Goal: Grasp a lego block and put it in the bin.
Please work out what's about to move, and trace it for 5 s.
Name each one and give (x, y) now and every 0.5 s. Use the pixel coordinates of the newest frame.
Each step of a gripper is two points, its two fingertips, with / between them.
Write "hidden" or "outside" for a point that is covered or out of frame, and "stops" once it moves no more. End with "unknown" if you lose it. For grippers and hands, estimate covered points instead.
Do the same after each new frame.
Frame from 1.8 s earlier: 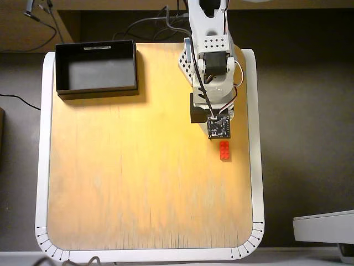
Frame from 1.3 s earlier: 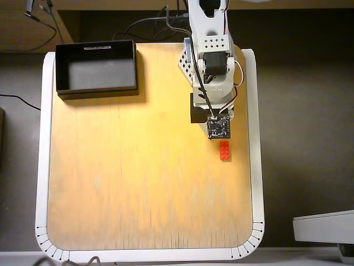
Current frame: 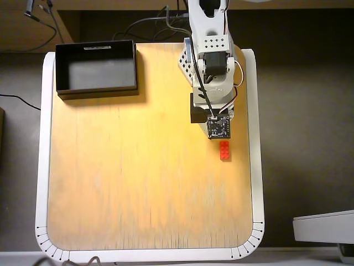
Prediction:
gripper: (243, 185)/(242, 185) (243, 185)/(242, 185) (243, 185)/(242, 185) (243, 185)/(243, 185) (245, 193)/(245, 193) (244, 220)/(242, 218) (250, 227)/(244, 220) (270, 238)/(259, 230) (282, 240)/(269, 233) (268, 239)/(257, 231) (254, 239)/(244, 230)

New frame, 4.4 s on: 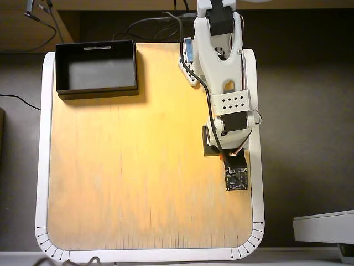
red lego block: (225, 150) (225, 150) (223, 150) hidden hidden hidden hidden (108, 66) (95, 64) (94, 66) (88, 72)
gripper: (271, 238)/(260, 231) (257, 238)/(247, 230) (248, 240)/(240, 231) (248, 240)/(245, 237) (231, 243)/(229, 240) (177, 227)/(177, 225) (69, 168)/(71, 167) (9, 79)/(14, 80) outside/(5, 72) outside/(5, 76) (1, 76)/(5, 78)

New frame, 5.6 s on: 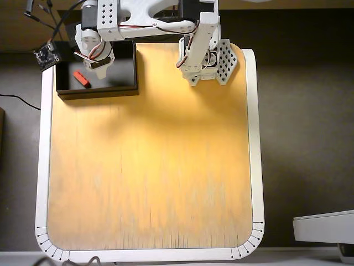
gripper: outside/(12, 80) outside/(8, 76) (6, 124)/(18, 121) (103, 220)/(99, 213) (217, 226)/(208, 226) (244, 168)/(241, 171) (243, 162)/(242, 162) (243, 172)/(243, 172) (240, 183)/(240, 183) (233, 187)/(232, 187) (232, 187)/(232, 187)

